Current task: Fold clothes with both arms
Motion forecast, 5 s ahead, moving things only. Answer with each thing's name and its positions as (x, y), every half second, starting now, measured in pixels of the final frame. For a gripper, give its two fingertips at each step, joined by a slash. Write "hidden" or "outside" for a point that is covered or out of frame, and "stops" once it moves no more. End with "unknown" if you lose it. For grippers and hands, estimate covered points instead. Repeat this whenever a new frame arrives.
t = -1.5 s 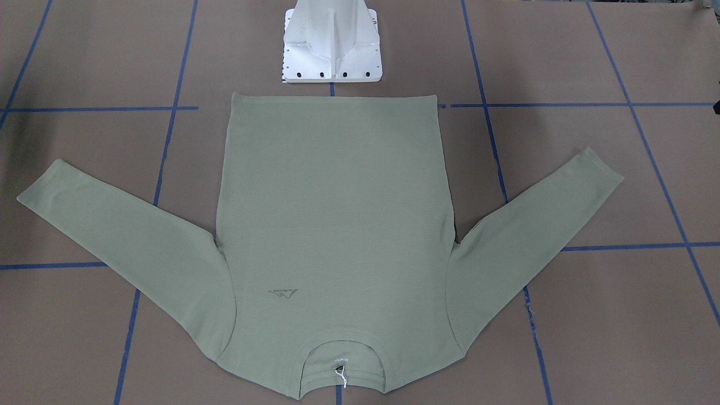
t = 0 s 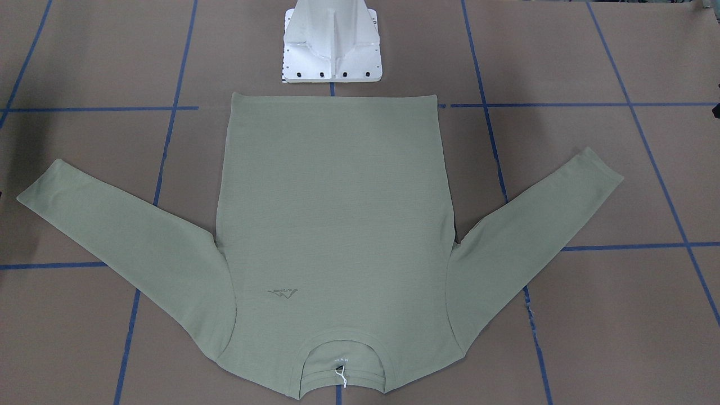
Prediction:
green long-sleeve shirt: (328, 242) (328, 242) (328, 242) (328, 242) (328, 242) (328, 242) (334, 242) (341, 243) (349, 244) (354, 244) (359, 244)
robot's right gripper: outside (27, 203)/outside (35, 202)/(8, 204) (34, 201)/(12, 202) (33, 198)/(14, 199) (31, 198)/(20, 198) (29, 195)/(29, 195) (73, 186)/(72, 187) (211, 203)/(211, 203) (372, 202)/(371, 202) (433, 203)/(432, 203)

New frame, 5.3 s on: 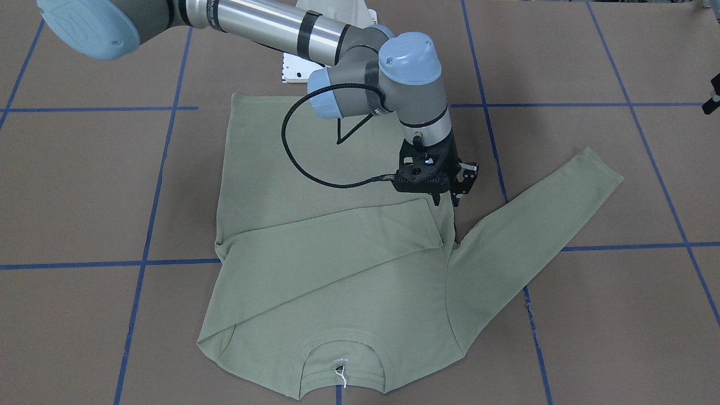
robot's left gripper: outside/(705, 112) (719, 143)/(680, 135) (678, 175)/(644, 169) (653, 182)/(621, 171) (649, 181)/(617, 170) (638, 184)/(609, 173) (637, 184)/(606, 172) (635, 182)/(607, 172) (618, 178)/(608, 174) (596, 166)/(596, 165) (529, 154)/(528, 154)
robot's right gripper: (454, 205)/(439, 204) (453, 211)/(410, 208) (361, 230)/(321, 224) (312, 225)/(275, 220) (309, 220)/(271, 216) (308, 219)/(270, 215) (309, 217)/(271, 213) (299, 210)/(262, 207) (289, 206)/(252, 203) (223, 208)/(187, 204) (96, 206)/(59, 205)

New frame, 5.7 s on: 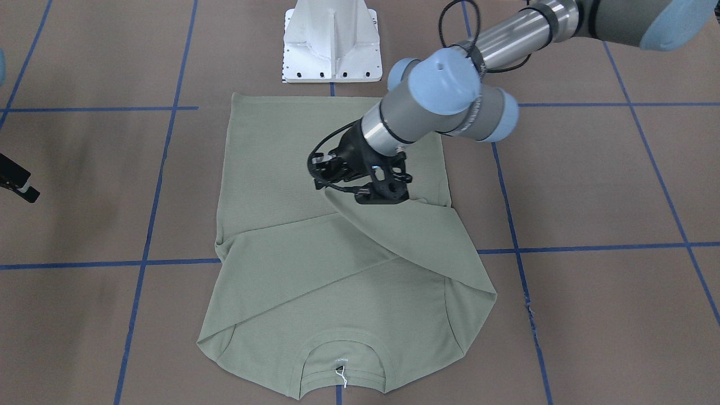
robot's left gripper: (320, 186)/(319, 186) (247, 220)/(246, 220) (239, 228)/(223, 229) (276, 208)/(237, 213) (352, 175)/(316, 174) (398, 178)/(362, 177) (421, 174)/(385, 171) (432, 172)/(394, 169) (433, 173)/(395, 170) (432, 171)/(394, 169) (432, 163)/(395, 161)
robot's right gripper: (35, 199)/outside (34, 197)/outside (37, 197)/outside (91, 200)/(54, 199) (200, 178)/(167, 172) (247, 139)/(217, 130) (258, 109)/(231, 97) (247, 105)/(222, 92) (247, 103)/(225, 91) (242, 101)/(232, 96) (240, 97)/(239, 97)

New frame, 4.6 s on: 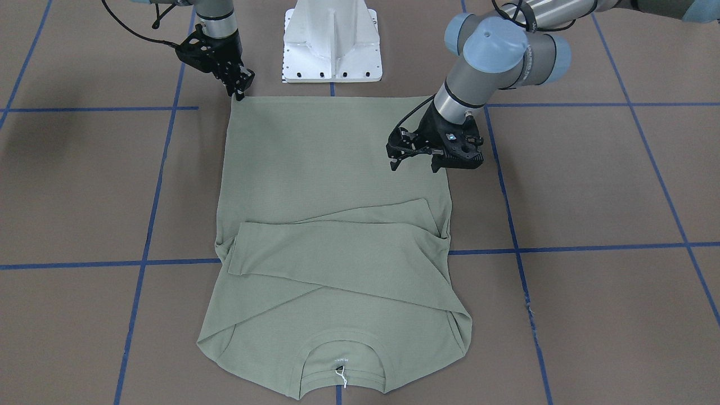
robot's left gripper: (431, 171)/(394, 168) (433, 160)/(396, 158) (432, 129)/(398, 129) (437, 108)/(408, 113) (447, 101)/(421, 108) (440, 95)/(419, 100) (438, 96)/(422, 100) (436, 97)/(423, 100) (428, 98)/(428, 98) (423, 82)/(423, 82) (412, 51)/(412, 51)
robot's right gripper: (241, 100)/(234, 96) (240, 97)/(239, 96) (241, 95)/(240, 95) (240, 95)/(240, 95) (240, 96)/(239, 95) (240, 96)/(239, 95) (240, 95)/(239, 95) (239, 95)/(239, 95) (239, 96)/(238, 95) (236, 90)/(235, 90) (220, 68)/(219, 68)

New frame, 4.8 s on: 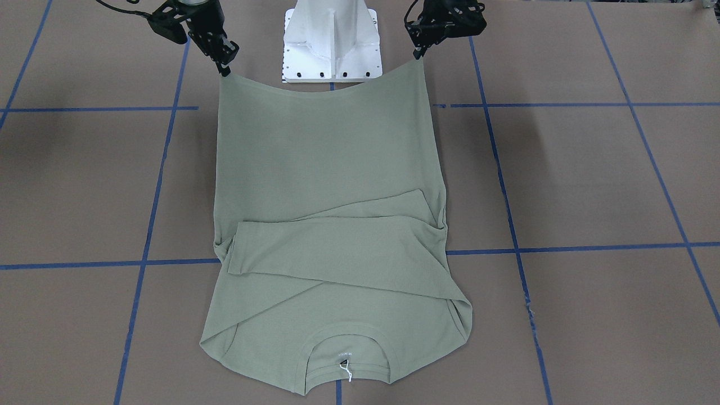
green long-sleeve shirt: (334, 234) (334, 246) (334, 258) (334, 266) (335, 271) (335, 277) stops
robot's left gripper: (417, 59)/(416, 59) (407, 46)/(407, 46) (418, 98)/(418, 98) (442, 185)/(442, 185) (453, 247)/(453, 248) (458, 270)/(457, 270) (463, 279)/(463, 279) (467, 286)/(467, 287) (475, 295)/(475, 295) (479, 297)/(472, 299) (483, 292)/(465, 296)
robot's right gripper: (226, 76)/(226, 75) (213, 58)/(212, 57) (224, 112)/(223, 111) (212, 203)/(211, 203) (205, 276)/(204, 275) (203, 305)/(202, 304) (199, 316)/(198, 315) (200, 321)/(199, 321) (199, 321)/(198, 321) (204, 324)/(199, 320) (215, 305)/(196, 290)

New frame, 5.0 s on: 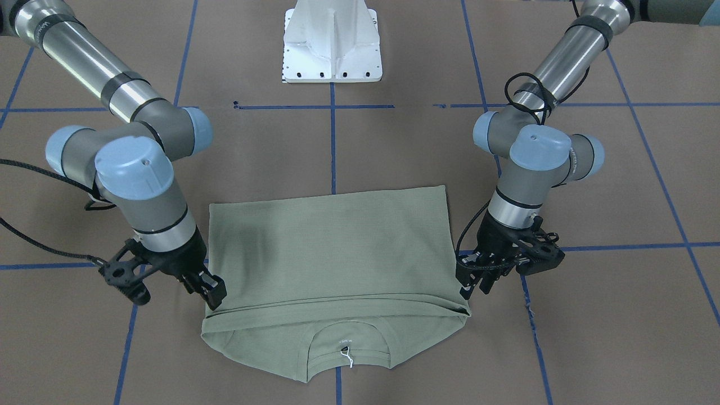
green long-sleeve shirt: (334, 281) (334, 281) (334, 281) (334, 281) (334, 281) (334, 281) (316, 260) (289, 217) (272, 187) (269, 180) (268, 177)
robot's left gripper: (483, 292)/(465, 297) (483, 287)/(465, 291) (484, 288)/(466, 292) (484, 287)/(465, 291) (484, 287)/(466, 291) (485, 286)/(466, 291) (483, 284)/(464, 288) (470, 254)/(452, 255) (449, 219)/(430, 219) (417, 170)/(398, 171) (403, 156)/(385, 160)
robot's right gripper: (215, 309)/(196, 294) (223, 230)/(204, 215) (226, 209)/(208, 195) (224, 211)/(207, 198) (221, 215)/(208, 204) (214, 212)/(213, 212) (206, 185)/(205, 185) (215, 99)/(215, 99) (224, 58)/(222, 57) (237, 65)/(213, 51) (236, 90)/(212, 74)

